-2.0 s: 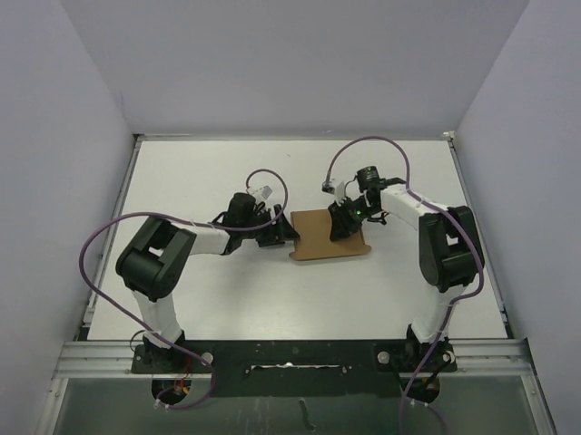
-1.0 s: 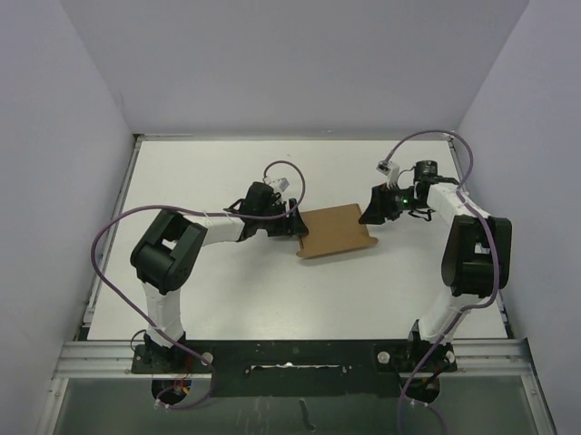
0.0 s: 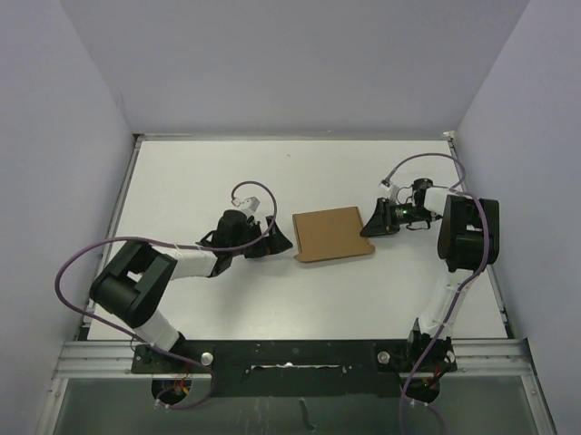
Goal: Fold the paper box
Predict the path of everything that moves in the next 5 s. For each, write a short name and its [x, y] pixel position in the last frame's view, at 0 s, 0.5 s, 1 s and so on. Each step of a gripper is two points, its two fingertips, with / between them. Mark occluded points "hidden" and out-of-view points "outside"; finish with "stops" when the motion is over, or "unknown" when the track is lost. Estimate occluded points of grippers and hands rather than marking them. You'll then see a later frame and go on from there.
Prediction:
brown cardboard box: [332, 235] [332, 235] [336, 233] [335, 234] [332, 235] [318, 230] [317, 228] [317, 226] [319, 222] [322, 211] [337, 195]
robot's left gripper: [269, 248]/[291, 244] [288, 244]/[305, 236] [303, 238]/[312, 231] [309, 241]/[312, 237] [306, 243]/[310, 238] [299, 238]/[302, 232] [295, 236]/[297, 229] [295, 236]/[298, 229] [293, 236]/[300, 213] [280, 234]/[290, 213] [259, 228]/[278, 226]
robot's right gripper: [361, 235]/[364, 235] [364, 235]/[366, 236] [366, 235]/[368, 236] [365, 234]/[367, 236] [371, 218]/[381, 213] [336, 270]/[334, 237] [327, 255]/[322, 228] [323, 239]/[321, 225] [324, 233]/[323, 222] [332, 220]/[335, 209] [351, 190]/[357, 183]

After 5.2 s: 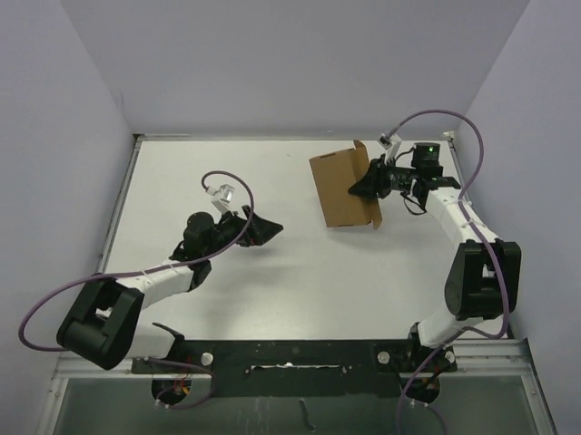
brown cardboard box: [345, 188] [336, 187] [330, 184] [326, 187] [324, 189] [324, 190] [327, 189] [326, 188] [323, 188] [311, 183] [310, 186]
robot's left gripper: [265, 225]/[282, 225] [284, 215]/[294, 210] [299, 209]/[305, 200] [315, 198]/[317, 190] [320, 196]/[320, 189] [320, 197]/[320, 190] [314, 204]/[316, 192] [317, 200]/[317, 196] [316, 197]/[316, 194] [305, 191]/[304, 188] [304, 194]/[303, 190]
robot's right gripper: [349, 190]/[354, 187] [342, 182]/[344, 184] [341, 179]/[342, 183] [335, 185]/[336, 188] [333, 186]/[333, 189] [333, 186]/[334, 190] [338, 184]/[339, 187] [333, 187]/[334, 191] [335, 186]/[337, 192] [359, 185]/[364, 176] [344, 243]/[340, 211]

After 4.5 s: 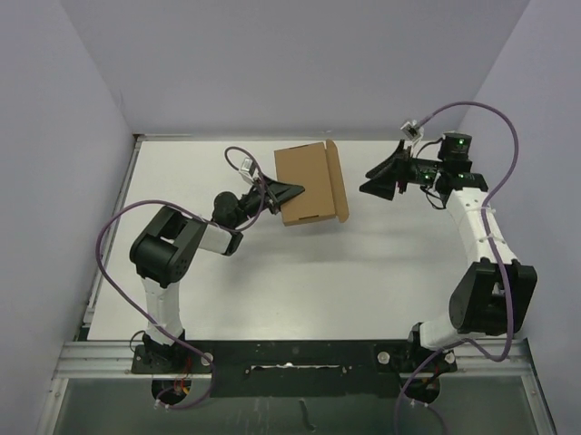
brown cardboard box: [310, 183] [310, 186] [311, 188] [311, 190] [310, 194] [309, 197] [308, 198] [307, 195] [306, 198] [305, 203] [300, 210]
robot's left gripper: [304, 191]/[304, 187] [304, 194]/[303, 190] [304, 196]/[303, 191] [305, 197]/[304, 192] [304, 202]/[304, 198] [304, 205]/[304, 201] [302, 205]/[303, 201] [302, 203]/[302, 199] [302, 203]/[302, 200] [299, 210]/[301, 206] [294, 218]/[298, 216]
robot's right gripper: [359, 187]/[365, 175] [343, 243]/[340, 213] [344, 230]/[342, 218] [340, 225]/[340, 222] [337, 232]/[336, 229] [336, 234]/[336, 232] [335, 234]/[334, 232] [333, 233]/[333, 231] [333, 232]/[333, 230] [327, 240]/[327, 238] [319, 249]/[319, 248]

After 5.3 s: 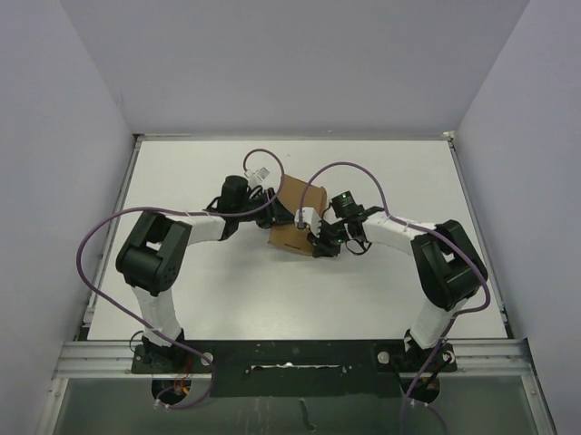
brown cardboard box: [298, 216] [298, 216] [300, 218] [302, 220] [307, 223] [312, 225] [312, 226] [312, 227] stops
robot's left gripper: [292, 222]/[296, 220] [292, 221]/[297, 219] [293, 224]/[297, 222] [293, 224]/[298, 223] [302, 227]/[307, 227] [305, 228]/[310, 229] stops
robot's right gripper: [314, 254]/[315, 253] [315, 254]/[315, 252] [319, 257]/[320, 252] [338, 237]/[342, 225] [353, 218]/[360, 209] [359, 209]/[367, 199] [354, 218]/[358, 218] [352, 217]/[356, 217] [349, 213]/[351, 213] [348, 217]/[350, 217] [346, 220]/[347, 220]

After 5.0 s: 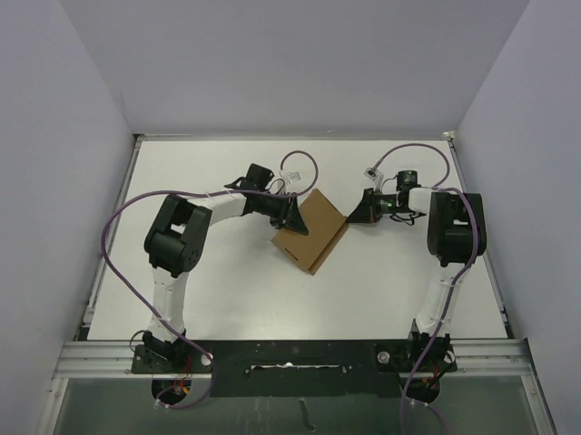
brown cardboard box: [310, 231] [310, 231] [310, 234] [310, 237] [310, 238] [310, 238] [310, 238] [312, 237] [319, 236] [327, 237] [331, 238]
robot's left gripper: [303, 233]/[307, 232] [302, 232]/[306, 232] [302, 235]/[306, 234] [302, 237]/[306, 236] [302, 238]/[305, 237] [302, 238]/[305, 237] [303, 238]/[307, 238] [303, 238]/[308, 238] [311, 235]/[317, 237] [319, 237]/[325, 242] [323, 239]/[329, 245]
robot's right gripper: [346, 221]/[346, 220] [347, 220]/[347, 220] [347, 225]/[348, 224] [349, 231]/[349, 230] [348, 232]/[348, 231] [347, 233]/[347, 232] [347, 234]/[347, 233] [356, 240]/[361, 231] [370, 226]/[376, 216] [392, 216]/[400, 209] [398, 215]/[406, 208]

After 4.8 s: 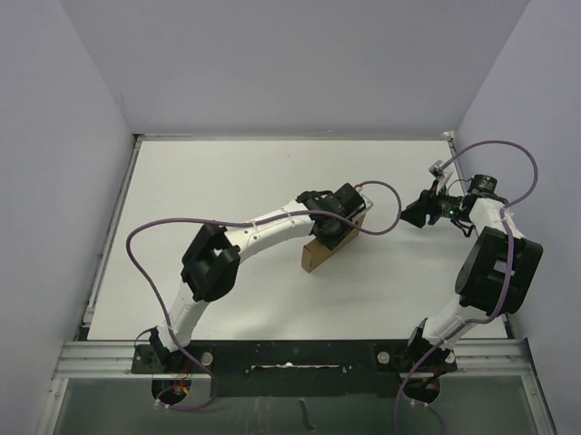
brown cardboard box: [332, 238] [326, 238] [310, 234] [293, 228] [281, 223] [281, 223] [284, 214] [277, 209] [272, 209] stops
robot's left gripper: [323, 239]/[329, 245] [324, 238]/[330, 245] [281, 225]/[296, 247] [290, 235]/[307, 260] [240, 201]/[245, 200] [245, 213]/[248, 213] [256, 221]/[259, 221] [268, 232]/[272, 231] [239, 222]/[251, 219] [221, 199]/[245, 197] [194, 157]/[217, 158]
robot's right gripper: [398, 215]/[406, 208] [398, 215]/[406, 208] [398, 214]/[406, 207] [398, 215]/[406, 208] [366, 223]/[367, 223] [309, 255]/[310, 254] [316, 224]/[317, 224] [321, 223]/[323, 222] [319, 216]/[322, 213] [337, 198]/[351, 179] [389, 153]/[418, 134]

